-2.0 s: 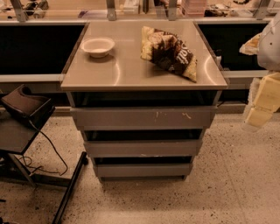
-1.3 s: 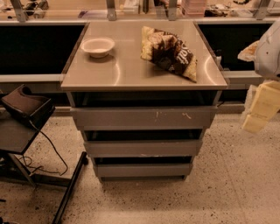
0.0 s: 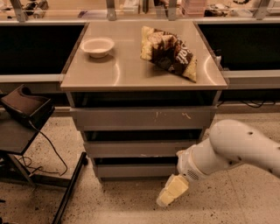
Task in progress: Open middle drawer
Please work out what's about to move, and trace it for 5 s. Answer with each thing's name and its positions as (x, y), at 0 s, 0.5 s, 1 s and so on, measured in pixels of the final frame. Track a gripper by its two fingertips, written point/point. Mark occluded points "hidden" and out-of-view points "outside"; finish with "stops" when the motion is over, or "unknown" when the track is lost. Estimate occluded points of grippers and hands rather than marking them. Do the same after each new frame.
robot gripper: (177, 154)/(161, 204) (178, 148)/(160, 198) (178, 145)/(163, 198) (183, 140)/(173, 200) (183, 139)/(175, 198) (185, 137)/(177, 193) (187, 136)/(180, 188) (176, 138)/(171, 185) (173, 136)/(166, 179) (172, 132)/(163, 170) (172, 131)/(162, 168)

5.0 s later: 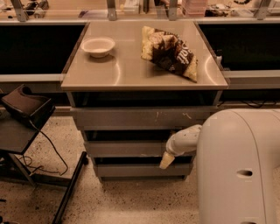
grey drawer: (143, 130) (143, 130) (143, 130) (143, 131) (143, 133) (143, 134) (143, 136) (143, 136) (143, 137) stops
robot gripper: (172, 131)/(162, 168) (172, 131)/(162, 164) (169, 136)/(162, 158) (167, 142)/(163, 154) (167, 143)/(163, 155) (167, 144)/(164, 157) (167, 145)/(164, 158) (167, 145)/(164, 159) (168, 147)/(164, 161) stops

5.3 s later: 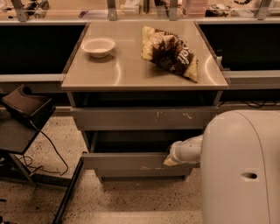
grey drawer: (143, 139) (143, 140) (143, 140) (143, 141) (143, 141) (143, 142) (143, 142) (143, 142) (143, 143) (143, 144) (143, 146)
robot gripper: (168, 149)/(164, 163) (169, 150)/(164, 164) (169, 151)/(164, 165) (169, 151)/(164, 165) (169, 152)/(164, 166) (169, 152)/(164, 167) (169, 152)/(164, 167) (169, 153)/(165, 168) (169, 154)/(165, 168) (170, 155)/(165, 169) (168, 158)/(164, 172)

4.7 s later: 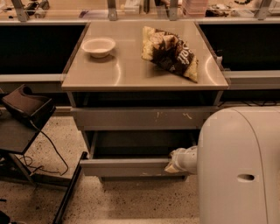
grey drawer: (143, 144) (142, 147) (143, 148) (143, 151) (143, 152) (143, 153) (143, 154) (143, 155) stops
robot gripper: (170, 155)/(165, 170) (167, 159)/(164, 173) (168, 162)/(164, 176) (168, 166)/(165, 180) (168, 168)/(165, 182) (168, 169)/(165, 184) (168, 171)/(165, 185) (169, 172)/(165, 186) (169, 172)/(164, 187) stops

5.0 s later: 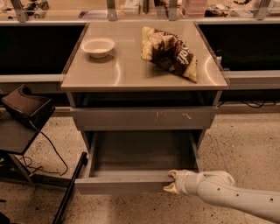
grey drawer: (143, 157) (143, 158) (143, 158) (143, 161) (143, 162) (143, 164) (143, 165) (143, 166) (143, 168) (143, 169) (143, 171)
robot gripper: (168, 173)/(164, 189) (168, 174)/(163, 189) (168, 174)/(164, 190) (168, 178)/(164, 193) (169, 180)/(164, 196) (169, 182)/(165, 198) (169, 184)/(165, 200) (170, 185)/(165, 201) (170, 188)/(165, 204) (170, 190)/(166, 207) (171, 192)/(166, 209)

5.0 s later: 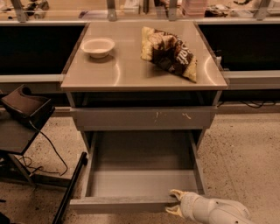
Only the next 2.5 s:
robot gripper: (171, 192)/(166, 209) (171, 194)/(166, 211) (171, 197)/(167, 213) (171, 197)/(167, 213) (174, 191)/(166, 219) (176, 184)/(166, 222)

